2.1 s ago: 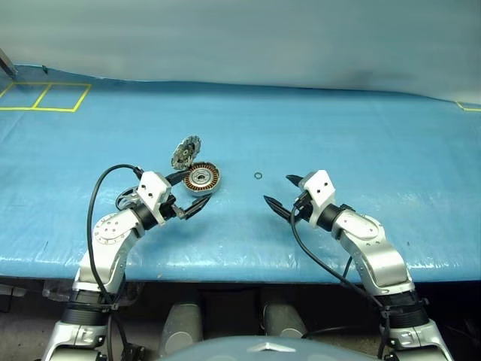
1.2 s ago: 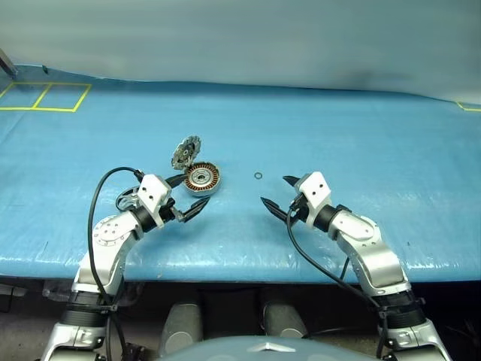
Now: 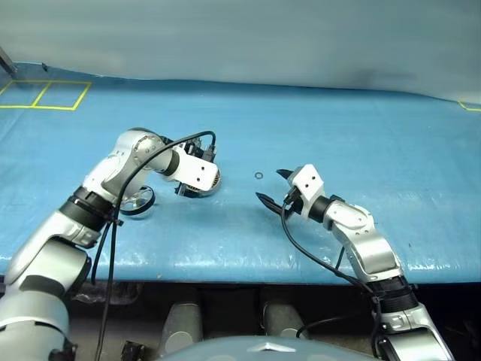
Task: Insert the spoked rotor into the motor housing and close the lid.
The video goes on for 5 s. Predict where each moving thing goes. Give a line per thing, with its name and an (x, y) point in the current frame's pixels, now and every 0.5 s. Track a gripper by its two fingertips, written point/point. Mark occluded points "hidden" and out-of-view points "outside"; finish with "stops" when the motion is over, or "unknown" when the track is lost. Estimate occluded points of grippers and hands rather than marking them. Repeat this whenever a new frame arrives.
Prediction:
left gripper: (204, 161)/(188, 190) (210, 162)/(188, 187) (209, 160)/(187, 185) (206, 156)/(183, 182) (204, 160)/(181, 185) (202, 164)/(179, 187) (202, 166)/(178, 189) (207, 165)/(183, 188) (211, 169)/(186, 191) (210, 170)/(184, 193) (209, 174)/(188, 194)
right gripper: (276, 171)/(256, 193) (280, 170)/(261, 193) (280, 169)/(261, 193) (279, 170)/(259, 194) (278, 172)/(260, 196) (278, 174)/(260, 199) (277, 176)/(260, 201) (276, 178)/(259, 202) (275, 177)/(257, 201) stops

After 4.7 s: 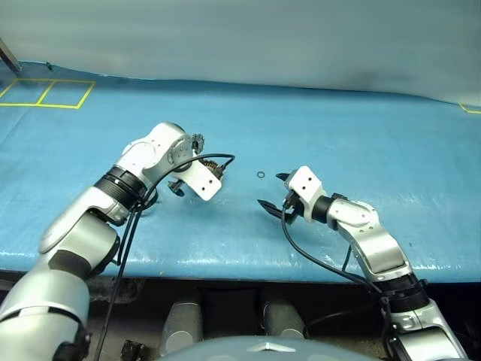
motor housing with copper coils: (204, 178) (204, 178) (203, 176) (204, 172) (223, 186) (235, 198) (238, 202) (238, 203) (237, 203) stops
round notched motor lid: (189, 151) (189, 152) (187, 151) (188, 149) (209, 157) (225, 165) (235, 169) (238, 170) (236, 170) (234, 171) (232, 171)
left gripper: (210, 171)/(184, 195) (208, 177)/(191, 193) (206, 175)/(190, 190) (205, 171)/(192, 186) (219, 175)/(209, 193) (227, 178)/(221, 201) (228, 176)/(223, 204) (225, 175)/(226, 207) (218, 175)/(227, 205) (199, 172)/(216, 193) (195, 177)/(213, 197)
right gripper: (275, 175)/(257, 199) (276, 174)/(257, 198) (282, 170)/(262, 192) (289, 168)/(266, 190) (292, 178)/(269, 198) (295, 183)/(272, 203) (297, 179)/(272, 199) (292, 176)/(268, 194) (283, 173)/(260, 189) (278, 167)/(257, 181) (268, 167)/(250, 179)

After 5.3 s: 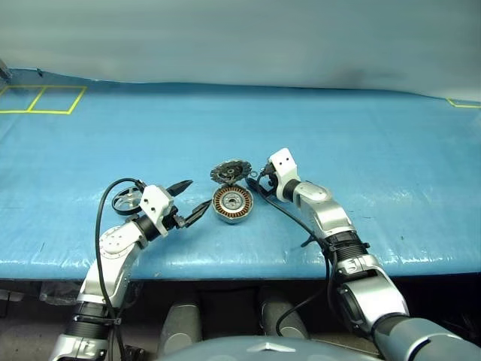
small dark ring washer: (253, 174) (252, 174) (252, 174) (253, 176) (254, 177) (258, 184) (247, 191) (235, 198) (231, 202) stops
right gripper: (262, 167)/(245, 178) (259, 169)/(242, 178) (256, 171)/(244, 178) (256, 173)/(248, 178) (257, 175)/(252, 178) (261, 182)/(256, 185) (249, 188)/(244, 192) (237, 195)/(232, 199) (232, 199)/(228, 202) (233, 198)/(227, 202) (237, 195)/(227, 203)

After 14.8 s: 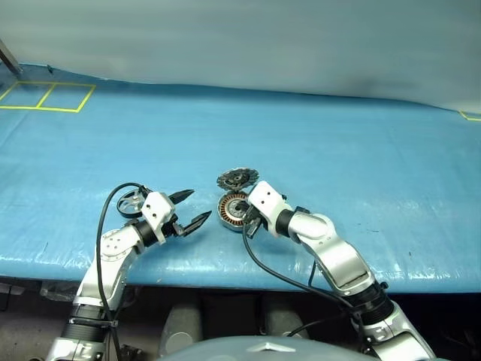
left gripper: (195, 190)/(212, 211) (195, 190)/(212, 211) (192, 190)/(210, 211) (179, 183)/(196, 203) (160, 181)/(177, 200) (129, 187)/(147, 203) (123, 169)/(133, 194) (121, 171)/(118, 197) (130, 174)/(123, 199) (133, 185)/(122, 212) (133, 197)/(127, 212)
right gripper: (239, 204)/(236, 207) (240, 202)/(237, 205) (233, 199)/(230, 202) (237, 203)/(233, 210) (237, 202)/(231, 213) (235, 205)/(230, 218) (233, 205)/(228, 219) (235, 211)/(231, 224) (235, 209)/(231, 222) (235, 207)/(231, 221) (236, 205)/(232, 219)

